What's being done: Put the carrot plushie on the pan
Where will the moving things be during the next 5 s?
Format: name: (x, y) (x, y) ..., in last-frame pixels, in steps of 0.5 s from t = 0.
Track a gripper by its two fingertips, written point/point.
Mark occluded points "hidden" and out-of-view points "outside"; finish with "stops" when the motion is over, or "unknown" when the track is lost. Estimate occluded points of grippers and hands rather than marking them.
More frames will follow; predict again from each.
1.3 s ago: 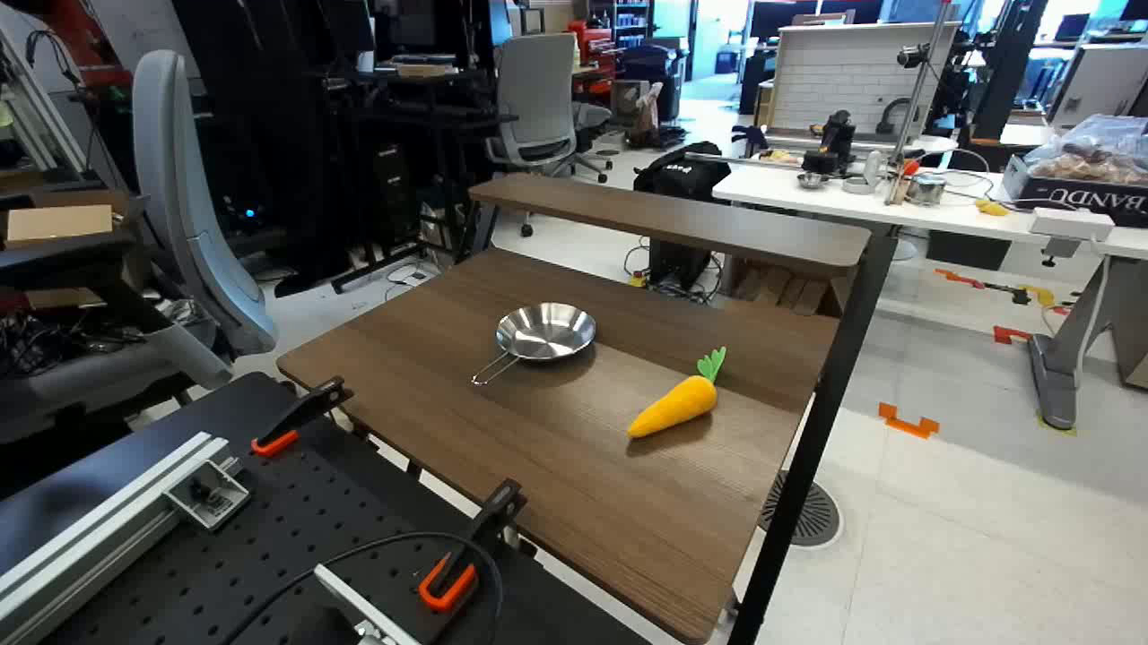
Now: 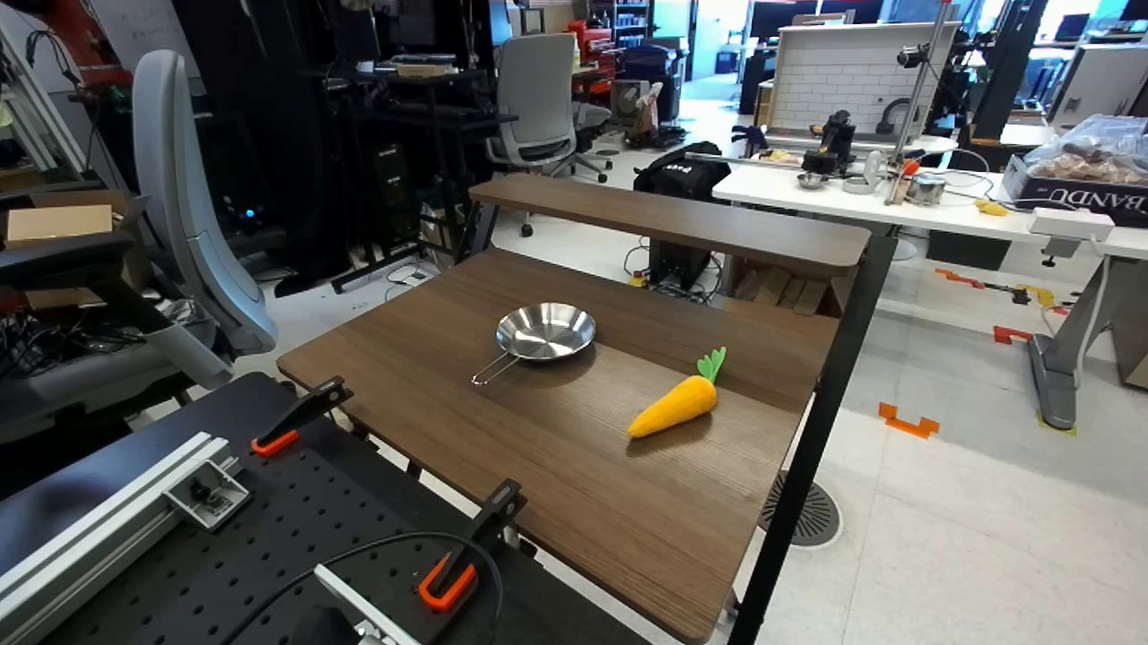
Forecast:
gripper: (363, 55)/(291, 58) (440, 109)/(365, 107) (542, 205)/(465, 189) (647, 302)/(563, 270) (707, 363)/(625, 325) (705, 375)/(633, 343) (704, 395)/(637, 365) (720, 410)/(653, 381) (722, 430)/(658, 400) (709, 427)/(677, 412) (701, 407)/(691, 403)

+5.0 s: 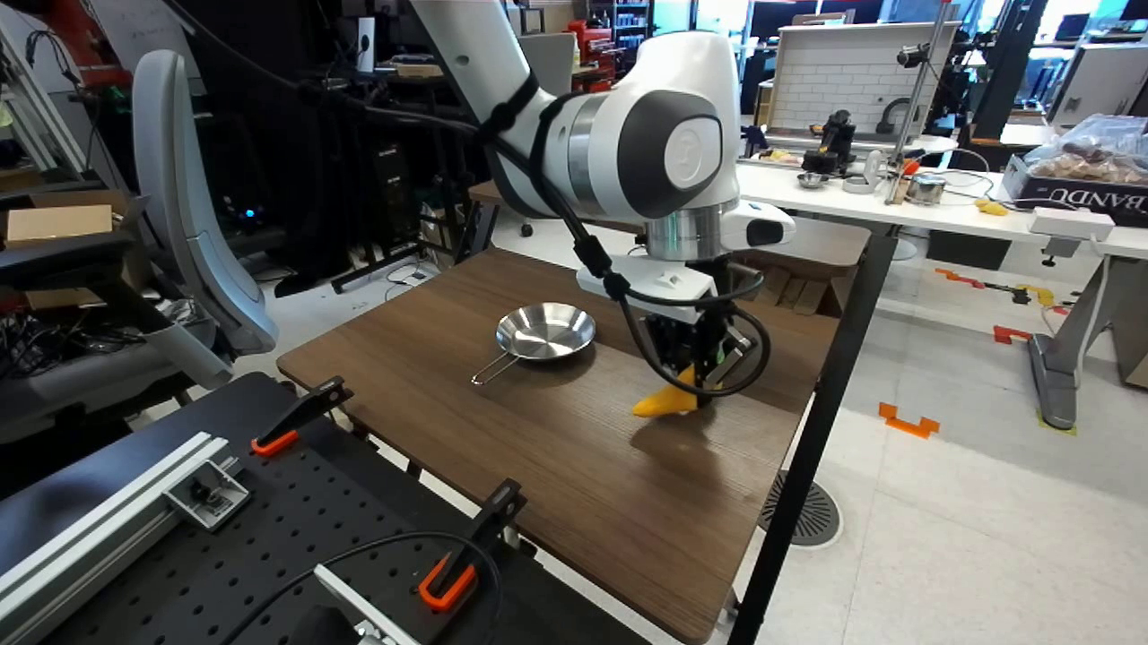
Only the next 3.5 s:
orange carrot plushie: (683, 385) (657, 327) (586, 302) (564, 312) (551, 327) (546, 336) stops
gripper: (701, 407)/(691, 403) (677, 345)/(667, 342) (604, 312)/(595, 310) (568, 317)/(559, 314) (555, 326)/(543, 322) (567, 331)/(525, 318) (574, 318)/(520, 303) (567, 282)/(508, 270)

